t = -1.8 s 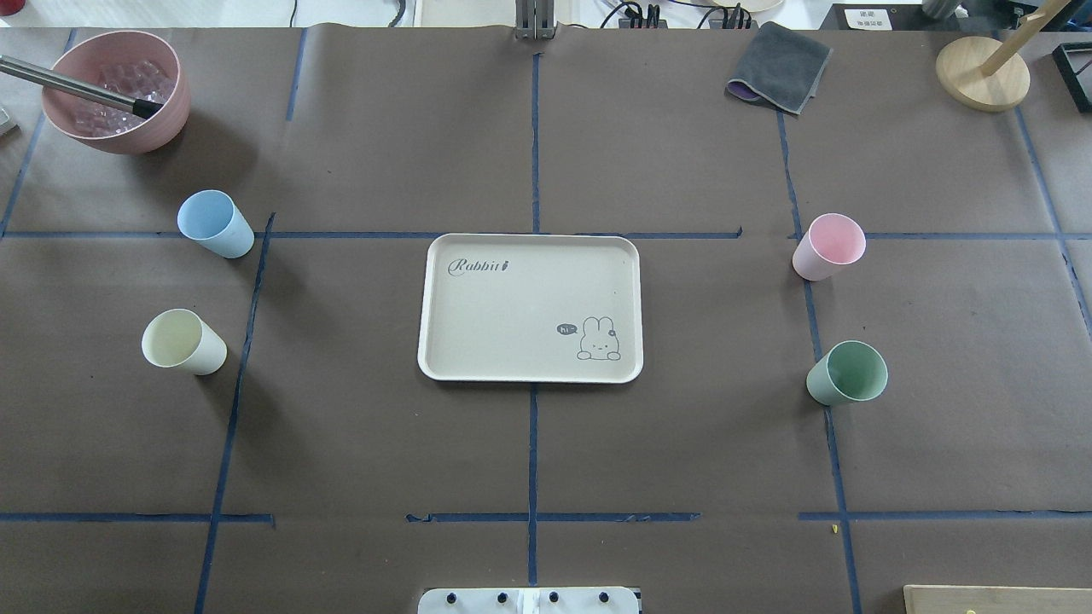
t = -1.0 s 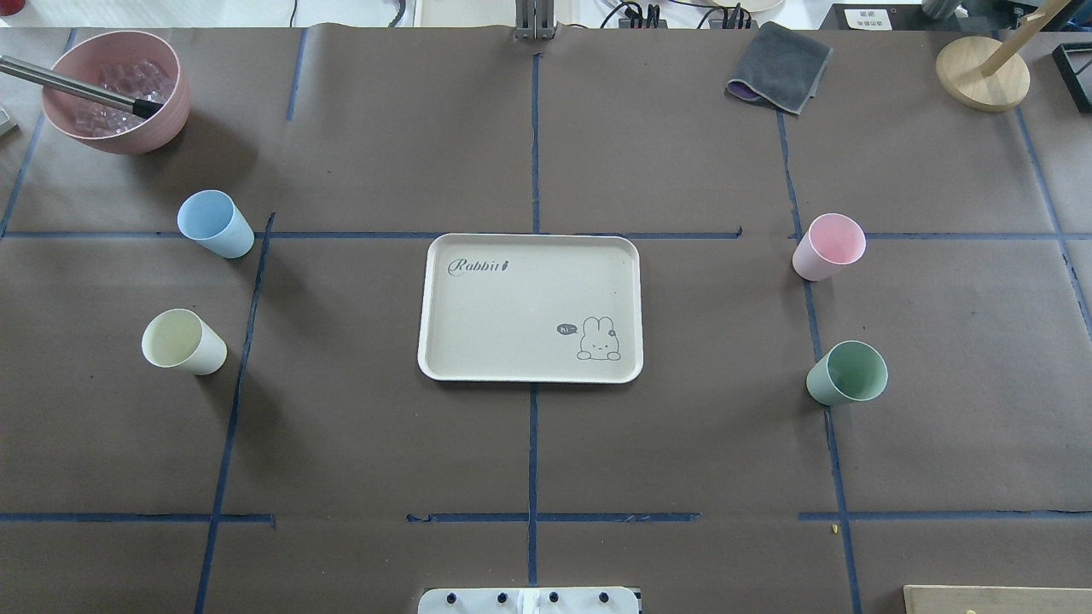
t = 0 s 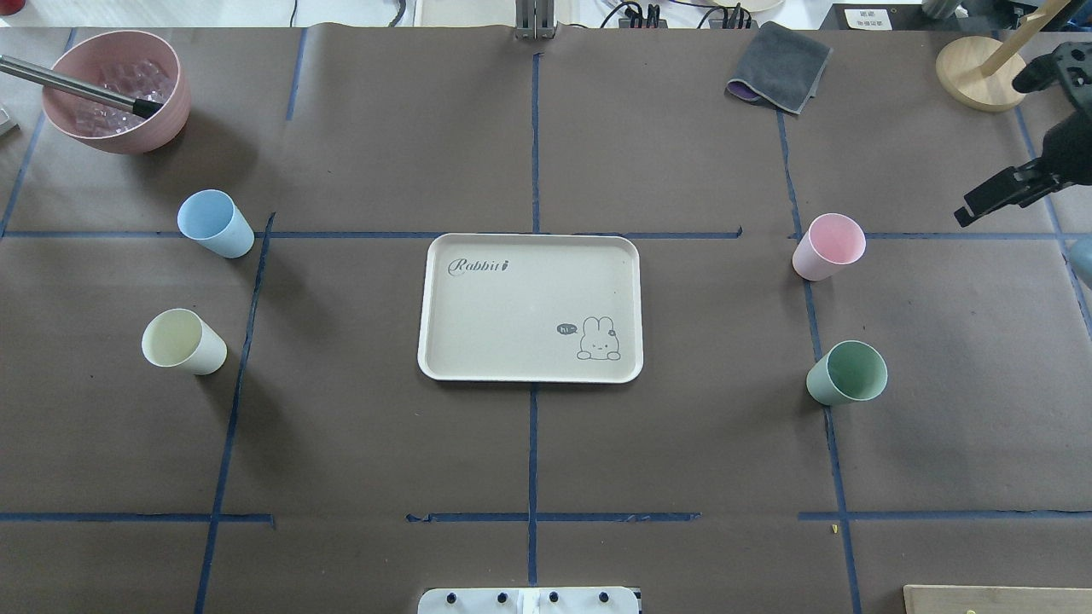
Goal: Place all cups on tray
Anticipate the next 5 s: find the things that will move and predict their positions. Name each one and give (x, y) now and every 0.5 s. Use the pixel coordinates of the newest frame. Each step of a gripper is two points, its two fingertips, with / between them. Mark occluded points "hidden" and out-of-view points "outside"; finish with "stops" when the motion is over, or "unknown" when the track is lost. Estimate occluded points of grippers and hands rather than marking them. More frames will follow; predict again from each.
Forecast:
pink cup: (829, 247) (829, 247) (829, 247) (829, 247) (823, 247) (762, 240) (692, 233) (614, 228) (600, 246) stops
robot's right gripper: (958, 220)/(1014, 202) (866, 219)/(922, 200) (844, 240)/(898, 221) (833, 254)/(886, 235) (833, 250)/(860, 240) (830, 237)/(832, 237) (713, 239)/(715, 239) (637, 239)/(640, 240) (611, 250)/(627, 257) (596, 230)/(650, 253) (670, 209)/(730, 224)

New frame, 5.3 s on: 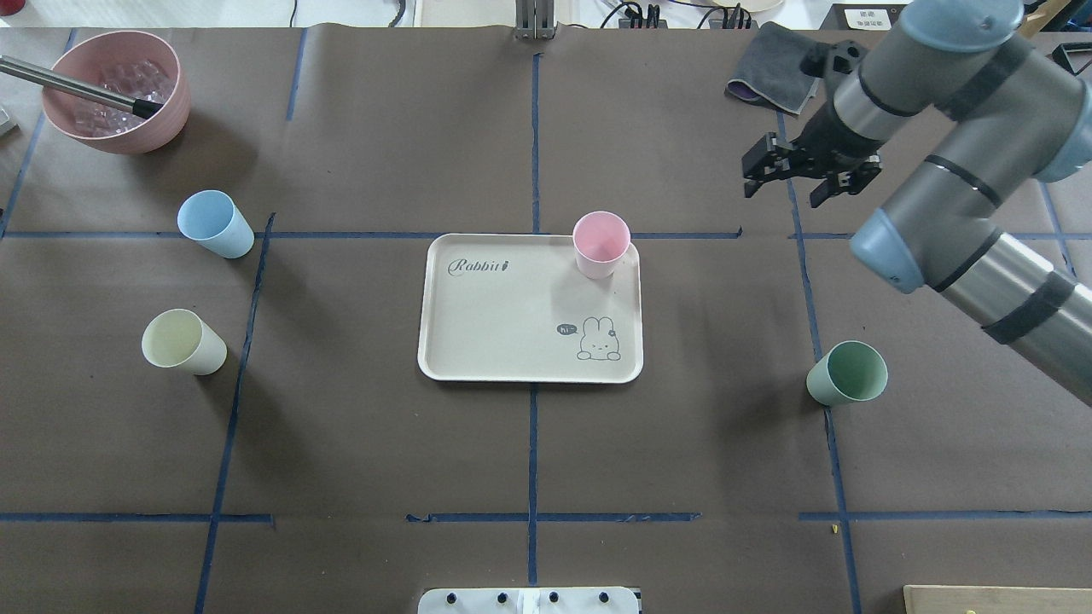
pale yellow cup: (184, 341) (184, 341) (184, 341) (184, 341) (193, 340) (268, 326) (355, 318) (401, 328) (447, 337) stops
robot's left gripper: outside (63, 274)/(130, 274) (102, 315)/(168, 314) (115, 347)/(181, 344) (164, 356)/(178, 354) (230, 326)/(232, 325) (385, 336)/(387, 335) (434, 351)/(438, 350) (390, 356)/(444, 334) (293, 348)/(367, 334) (272, 346)/(347, 335)
robot's right gripper: (746, 194)/(807, 203) (900, 200)/(957, 195) (930, 207)/(986, 200) (931, 207)/(987, 199) (929, 209)/(986, 201) (932, 211)/(989, 203) (933, 212)/(990, 203) (933, 212)/(989, 204) (930, 210)/(987, 202) (919, 240)/(982, 239) (871, 310)/(940, 318)

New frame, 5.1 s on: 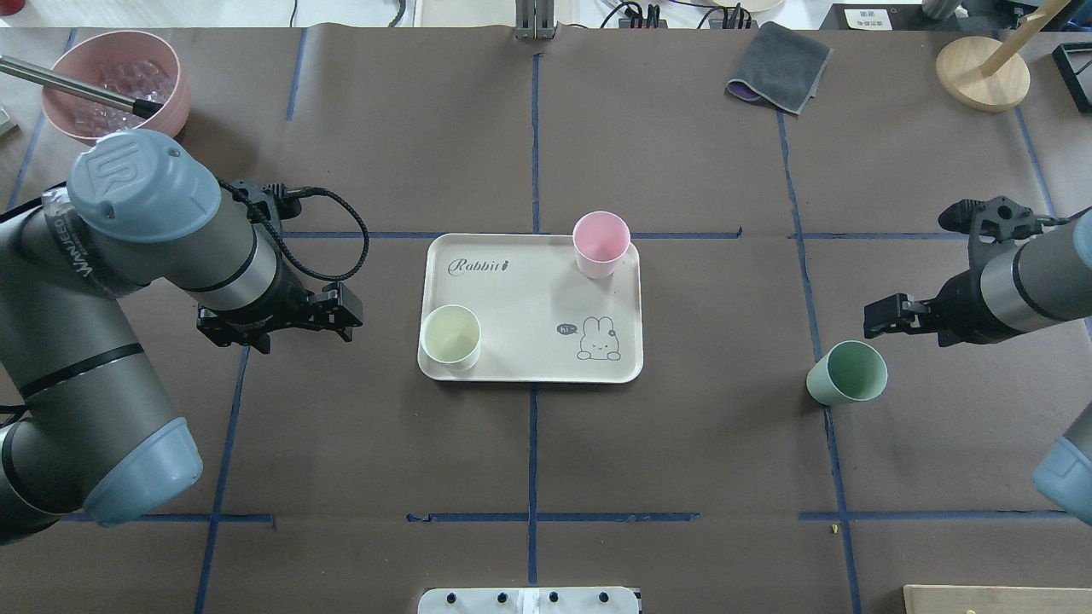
green cup: (848, 373) (848, 373) (841, 374) (807, 371) (722, 351) (637, 331) (612, 327) stops
robot's left gripper: (272, 346)/(346, 335) (271, 346)/(346, 335) (270, 346)/(345, 335) (270, 346)/(345, 335) (270, 346)/(345, 335) (271, 347)/(346, 336) (271, 347)/(345, 336) (271, 347)/(346, 336) (234, 313)/(309, 306) (124, 243)/(198, 244) (121, 225)/(189, 221)
robot's right gripper: (869, 328)/(937, 336) (869, 374)/(936, 378) (855, 385)/(900, 387) (835, 373)/(842, 373) (747, 350)/(749, 350) (651, 339)/(653, 340) (631, 335)/(634, 337) (621, 315)/(660, 337) (708, 263)/(776, 285) (886, 251)/(956, 255) (942, 260)/(1011, 257)

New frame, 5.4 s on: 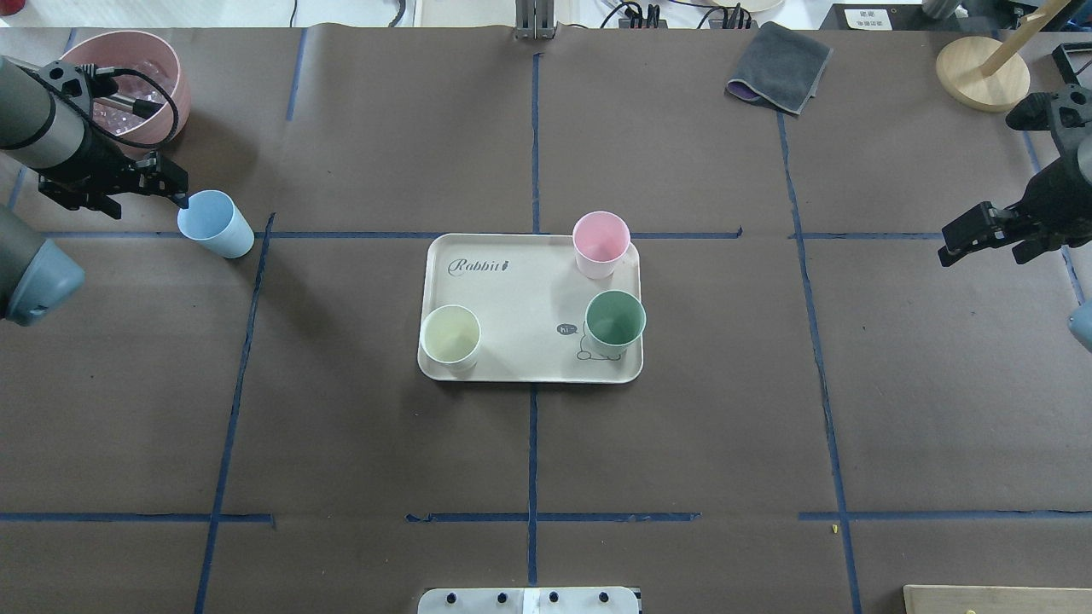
blue cup: (215, 223) (215, 223) (216, 224) (243, 208) (321, 200) (441, 234) (470, 266) (464, 262) (456, 258) stops
robot's left gripper: (123, 214)/(186, 205) (148, 227)/(208, 214) (171, 245)/(217, 234) (217, 230)/(219, 230) (295, 208)/(297, 207) (420, 253)/(422, 252) (445, 285)/(457, 277) (411, 271)/(443, 252) (272, 251)/(339, 232) (50, 224)/(122, 233) outside
robot's right gripper: (944, 260)/(1013, 257) (947, 262)/(1017, 260) (949, 266)/(1019, 263) (950, 266)/(1020, 264) (950, 266)/(1020, 263) (950, 266)/(1020, 263) (950, 266)/(1020, 264) (951, 266)/(1020, 263) (984, 266)/(1054, 261) (1090, 273)/outside outside

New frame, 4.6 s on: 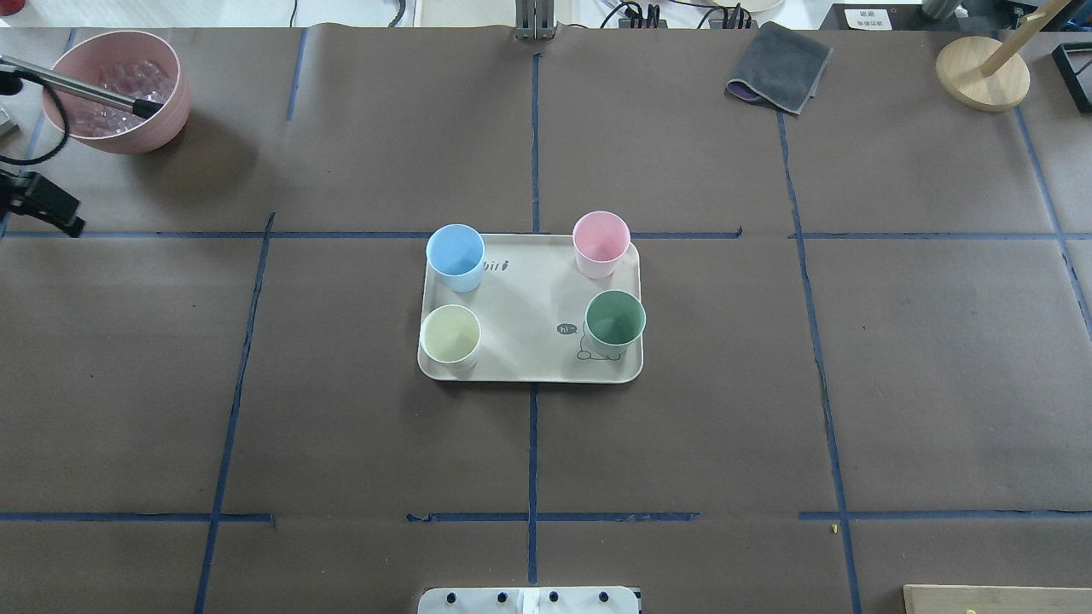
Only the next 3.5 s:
robot's left gripper: (7, 218)/(79, 231) outside outside outside stops

